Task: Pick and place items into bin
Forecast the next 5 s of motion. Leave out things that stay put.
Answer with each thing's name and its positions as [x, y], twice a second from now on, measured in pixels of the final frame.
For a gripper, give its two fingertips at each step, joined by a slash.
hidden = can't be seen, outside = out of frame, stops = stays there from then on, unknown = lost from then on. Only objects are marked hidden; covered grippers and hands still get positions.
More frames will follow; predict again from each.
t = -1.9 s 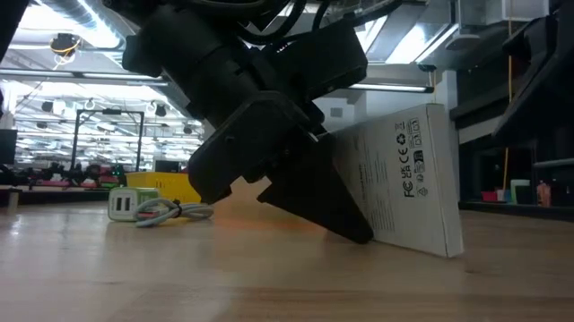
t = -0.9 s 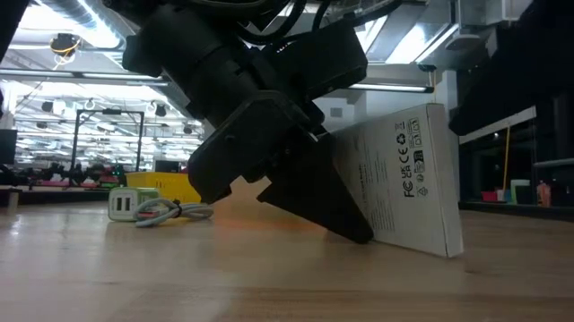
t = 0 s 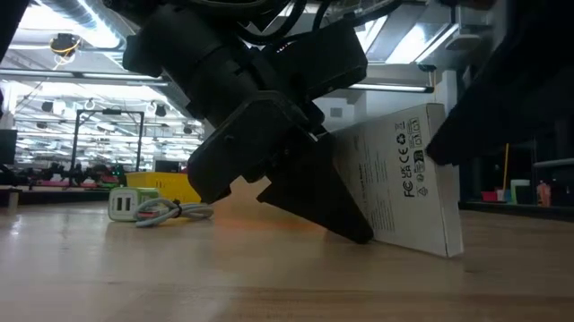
flat white product box: [391, 179] [391, 179] [401, 168] [411, 157] [422, 146] [397, 125] [368, 71] [333, 66] [311, 89] [299, 122] [286, 154]
robot's left gripper: [364, 238]/[364, 238] [364, 238]/[364, 238] [367, 236]/[367, 236] [368, 148]/[368, 148] [320, 41]/[320, 41] [256, 62]/[256, 62] [246, 43]/[246, 43] [203, 55]/[203, 55] [170, 45]/[170, 45] [162, 50]/[162, 50] [162, 50]/[162, 50]
robot's right gripper: [431, 162]/[427, 172] [391, 184]/[403, 190] [419, 204]/[420, 204] [448, 187]/[449, 187] [455, 160]/[454, 160] [435, 141]/[436, 141] [399, 74]/[400, 76] [349, 87]/[351, 87] [318, 84]/[320, 83] [307, 119]/[307, 116] [306, 145]/[306, 142]

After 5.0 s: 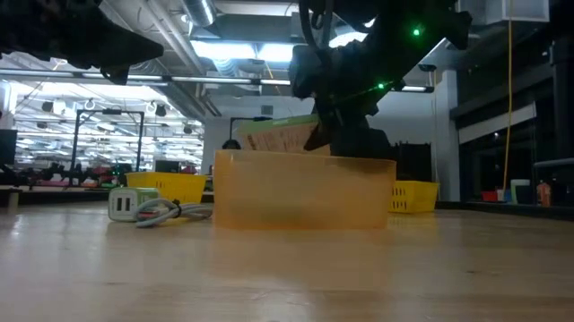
flat white product box: [286, 154] [284, 156] [286, 157] [271, 143] [280, 149] hidden hidden hidden hidden hidden hidden
robot's left gripper: [162, 50]/[162, 50] [162, 50]/[162, 50] [162, 50]/[162, 50] [161, 48]/[161, 48] [160, 47]/[160, 47] [160, 47]/[160, 47] [160, 47]/[160, 47] [143, 42]/[143, 42] [150, 78]/[150, 78] [140, 98]/[140, 98] [153, 79]/[151, 78]
robot's right gripper: [306, 145]/[306, 142] [304, 147]/[302, 139] [304, 147]/[301, 138] [292, 138]/[291, 129] [292, 135]/[289, 127] [292, 145]/[289, 135] [303, 140]/[302, 134] [338, 122]/[338, 122] [330, 118]/[330, 118] [322, 115]/[322, 115] [320, 112]/[320, 112]

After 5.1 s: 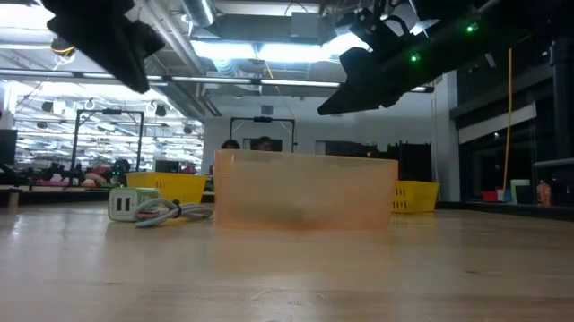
green and white USB charger: [133, 204] [133, 204] [133, 204] [136, 204] [143, 204] [144, 204] [144, 204] [145, 193] [150, 148] [165, 79] [154, 48]
robot's left gripper: [146, 90]/[142, 88] [142, 131]/[118, 129] [150, 159]/[143, 159] [146, 166]/[164, 158] [129, 202]/[149, 201] [137, 199]/[156, 199] [139, 199]/[151, 200] [141, 199]/[145, 200] [158, 136]/[159, 133] [167, 67]/[165, 60] [156, 45]/[142, 32]
robot's right gripper: [320, 112]/[320, 112] [320, 113]/[320, 113] [317, 114]/[317, 114] [320, 122]/[320, 122] [327, 132]/[327, 132] [328, 134]/[328, 134] [328, 134]/[328, 134] [328, 134]/[328, 134] [329, 136]/[329, 136] stops

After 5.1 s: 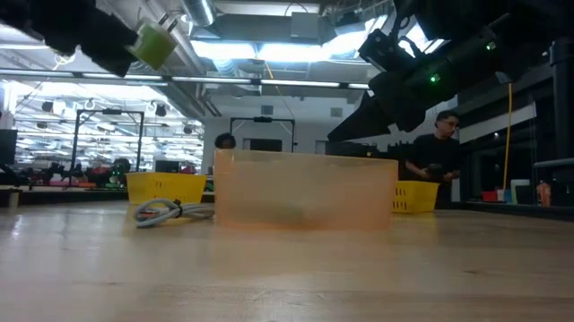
green and white USB charger: [151, 44] [164, 76] [173, 98] [166, 121] [168, 145] [172, 157] hidden hidden hidden hidden hidden
robot's left gripper: [153, 51]/[138, 39] [163, 77]/[158, 71] [168, 99]/[174, 97] [160, 124]/[168, 122] [160, 147]/[168, 147] [160, 167]/[166, 168] [159, 174]/[164, 176] [162, 171]/[169, 174] [175, 136]/[177, 133] [165, 114]/[164, 110] [151, 61]/[151, 61]

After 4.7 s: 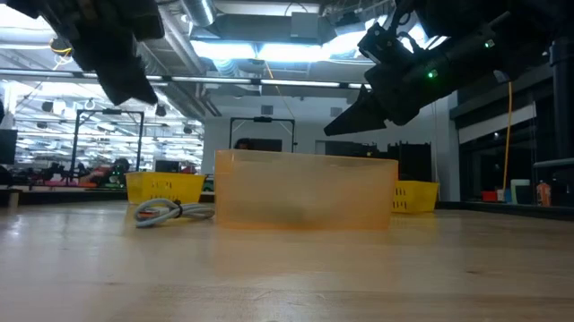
coiled grey cable: [173, 212] [173, 212] [173, 212] [173, 212] [173, 212] [173, 212] [173, 213] [160, 200] [143, 134] [162, 51] [177, 21]
robot's left gripper: [155, 104]/[154, 102] [149, 63]/[149, 63] [146, 95]/[146, 95] [160, 137]/[160, 135] [156, 174]/[165, 172] [159, 201]/[172, 203] [157, 223]/[169, 231] [146, 221]/[149, 224] [129, 152]/[129, 152] [157, 47]/[157, 46] [176, 37]/[176, 35]
robot's right gripper: [325, 133]/[325, 133] [325, 133]/[325, 133] [331, 144]/[331, 144] [332, 145]/[332, 145] stops

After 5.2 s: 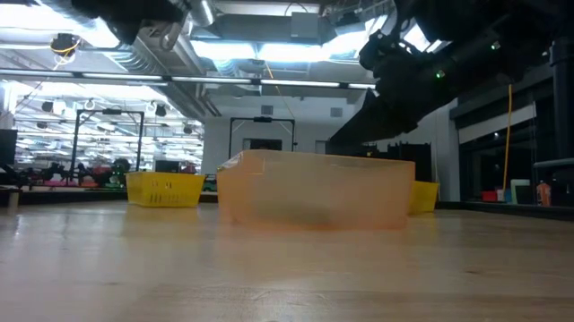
coiled grey cable: [179, 18] [186, 20] [195, 22] [215, 25] [233, 21] [234, 21] [234, 21] [233, 23] [232, 22] [233, 17] [235, 12]
robot's left gripper: [183, 20]/[182, 19] [190, 29]/[189, 27] [201, 26]/[200, 24] [223, 28]/[222, 27] [241, 25]/[240, 23] [241, 24]/[241, 22] [241, 24]/[240, 22] [240, 27]/[239, 26] [237, 37]/[229, 28] [208, 53]/[196, 42] [197, 55]/[196, 54]
robot's right gripper: [330, 146]/[330, 146] [324, 135]/[324, 135] [303, 75]/[303, 75] [297, 39]/[298, 43] [259, 6]/[264, 25] [215, 7]/[225, 22] outside/[226, 12] [222, 9]/[223, 11] [222, 9]/[223, 11] outside/[228, 1] outside

